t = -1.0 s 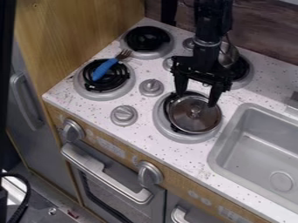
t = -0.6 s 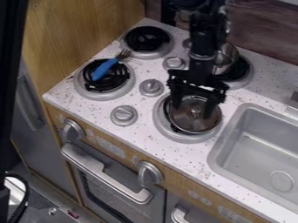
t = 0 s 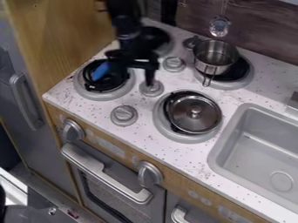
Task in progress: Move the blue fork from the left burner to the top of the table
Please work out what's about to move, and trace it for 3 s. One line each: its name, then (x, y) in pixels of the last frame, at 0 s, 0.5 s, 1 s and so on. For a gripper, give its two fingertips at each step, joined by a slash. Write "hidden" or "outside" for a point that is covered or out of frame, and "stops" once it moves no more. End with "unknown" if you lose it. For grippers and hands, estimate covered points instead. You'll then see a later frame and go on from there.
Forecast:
blue-handled fork: (110, 64) (110, 64) (110, 64) (109, 63) (121, 73) (136, 86) (151, 99)
black robot gripper: (117, 80)/(149, 86) (94, 67)/(118, 77) (88, 64)/(112, 76) (92, 68)/(106, 75) (104, 80)/(118, 85) (120, 94)/(134, 98) (135, 108)/(150, 111)

